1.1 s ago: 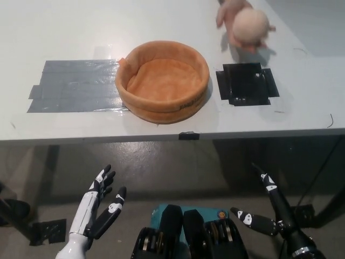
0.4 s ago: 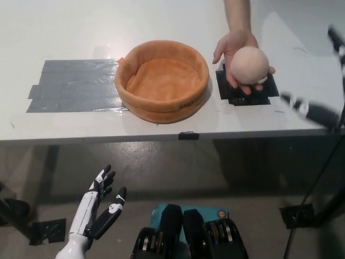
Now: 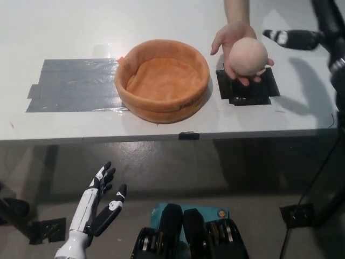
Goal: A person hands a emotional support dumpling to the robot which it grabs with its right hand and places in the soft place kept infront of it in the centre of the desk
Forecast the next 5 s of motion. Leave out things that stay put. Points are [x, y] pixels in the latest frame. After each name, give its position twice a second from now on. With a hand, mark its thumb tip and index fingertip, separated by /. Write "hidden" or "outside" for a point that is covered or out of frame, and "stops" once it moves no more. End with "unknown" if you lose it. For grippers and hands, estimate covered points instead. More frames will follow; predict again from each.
pale pink plush dumpling: [248, 57] [247, 50] [248, 46] [250, 46] [250, 40] [255, 36] hidden [176, 21] [178, 62] [182, 78] [182, 78]
left robot hand: [124, 185]/[109, 162] [124, 180]/[109, 157] [126, 178]/[111, 154] [127, 178]/[111, 153] [127, 174]/[112, 151] [128, 172]/[112, 149] [128, 173]/[112, 149] [128, 174]/[112, 150] [128, 174]/[113, 149] [129, 172]/[113, 148] [129, 169]/[114, 145]
right robot hand: [264, 33]/[305, 0] [240, 45]/[256, 0] [238, 72]/[249, 19] [238, 66]/[248, 23] [236, 49]/[251, 18] [239, 28]/[258, 6] [222, 3]/[243, 0] [161, 26]/[180, 6] [162, 67]/[176, 30] [159, 50]/[184, 15] [176, 34]/[213, 0]
human hand: [212, 54]/[233, 79] [211, 48]/[233, 73] [214, 45]/[233, 74] [216, 44]/[234, 76] [216, 36]/[231, 71] [219, 29]/[234, 64] outside outside outside outside outside

